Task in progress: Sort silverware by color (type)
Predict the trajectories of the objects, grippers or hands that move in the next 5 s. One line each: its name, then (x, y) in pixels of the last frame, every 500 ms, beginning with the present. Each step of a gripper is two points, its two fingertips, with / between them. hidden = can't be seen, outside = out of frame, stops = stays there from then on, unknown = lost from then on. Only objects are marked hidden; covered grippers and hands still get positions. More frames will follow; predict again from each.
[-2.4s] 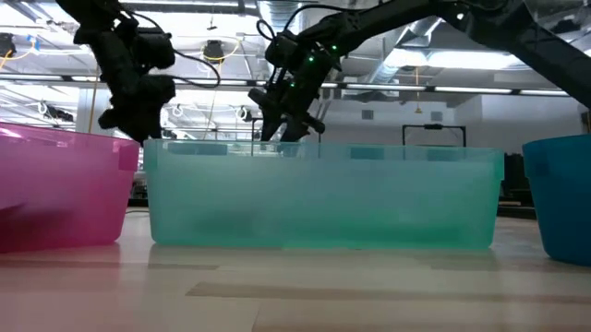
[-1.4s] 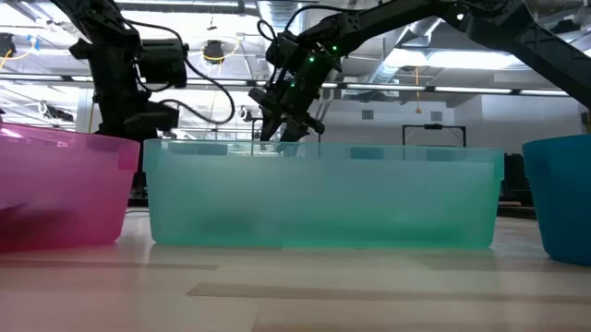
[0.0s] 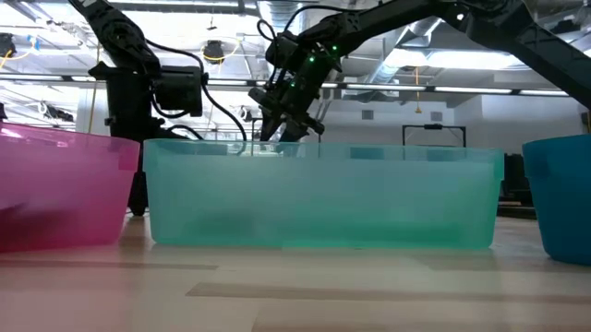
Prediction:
grey spoon: hidden hidden (196, 115) (210, 73) (211, 41) (205, 46) (204, 46) (206, 49) (213, 56) (220, 57) (224, 59)
robot's left gripper: (137, 220)/(137, 220) (171, 174)/(171, 174) (203, 113)/(203, 113) (215, 71)/(215, 71) (215, 41)/(215, 41) (205, 47)/(205, 47) (202, 49)/(202, 49) (211, 52)/(211, 52) (211, 61)/(211, 61) (220, 62)/(220, 62) (227, 61)/(227, 61)
robot's right gripper: (260, 144)/(276, 150) (259, 143)/(275, 149) (250, 135)/(266, 142) (228, 107)/(241, 120) (215, 87)/(226, 103) (213, 61)/(222, 77) (214, 57)/(227, 69) (211, 47)/(225, 59) (218, 59)/(232, 68) (227, 34)/(239, 46) (225, 36)/(237, 48)

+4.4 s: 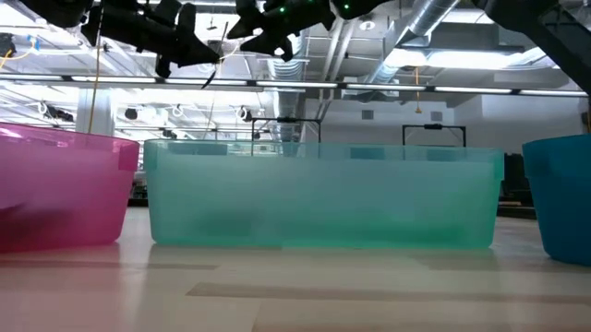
grey spoon: (219, 57) (223, 59) (227, 56) (230, 57) (231, 57) (232, 58) (265, 79) (305, 64) (341, 53) (375, 53) (409, 53)
robot's left gripper: (218, 59)/(218, 59) (226, 65)/(226, 65) (230, 56)/(230, 56) (234, 59)/(234, 59) (234, 57)/(234, 57) (233, 62)/(237, 56) (213, 69)/(219, 61) (205, 76)/(212, 67) (203, 69)/(210, 60) stops
robot's right gripper: (227, 35)/(239, 46) (225, 35)/(237, 47) (225, 36)/(237, 48) (228, 42)/(235, 48) (230, 48)/(231, 49) (231, 49)/(231, 49) (255, 72)/(255, 72) (291, 59)/(291, 59) (335, 57)/(336, 58) (359, 63)/(359, 64) (391, 69)/(391, 69)

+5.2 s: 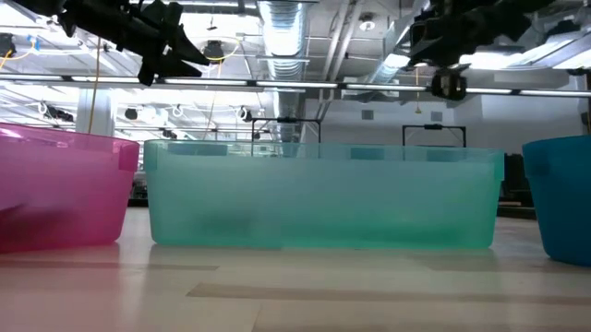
grey spoon: (423, 53) (470, 53) (518, 53) (565, 53) hidden hidden hidden hidden hidden hidden hidden
robot's right gripper: (403, 59)/(404, 60) (444, 45)/(444, 46) (518, 23)/(519, 25) outside outside outside outside outside outside outside outside

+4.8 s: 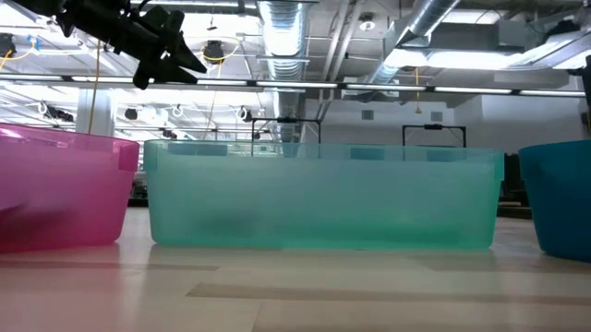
robot's left gripper: (198, 80)/(206, 71) (196, 81)/(205, 72) (196, 81)/(204, 72) (196, 81)/(204, 72) (196, 81)/(204, 72) (195, 82)/(204, 73) (195, 82)/(204, 73) (196, 92)/(205, 83) (197, 108)/(207, 100) stops
robot's right gripper: outside outside outside outside outside outside outside (378, 0)/(379, 26) (365, 127)/(378, 132) (356, 190)/(370, 192) (364, 201)/(377, 201)

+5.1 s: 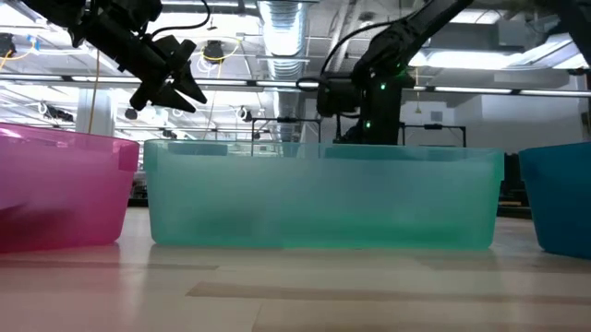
grey knife: hidden hidden hidden (284, 118) (250, 53) hidden hidden hidden (83, 24) hidden hidden
robot's right gripper: (366, 209)/(379, 209) (377, 219)/(383, 219) (364, 204)/(366, 204) (289, 129)/(290, 131) (240, 6)/(240, 8) outside outside outside (83, 6)/(84, 9) (81, 13)/(82, 15) (43, 40)/(45, 43)

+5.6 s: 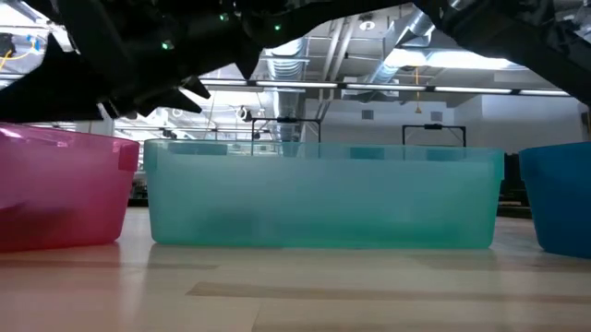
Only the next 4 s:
green translucent bin: (323, 195) (323, 195) (345, 196) stops
robot's left gripper: (201, 110)/(209, 97) (201, 110)/(209, 98) (201, 110)/(209, 98) (201, 110)/(209, 98) (201, 111)/(209, 99) (201, 111)/(209, 98) (185, 154)/(200, 147) (200, 185)/(215, 182) (190, 202)/(205, 202)
robot's right gripper: outside (1, 126)/(3, 125) (32, 160)/(32, 157) (29, 157)/(29, 153) (28, 159)/(29, 149) (109, 42)/(113, 38) (250, 8)/(253, 10) (276, 27)/(279, 30) (277, 29)/(280, 32)

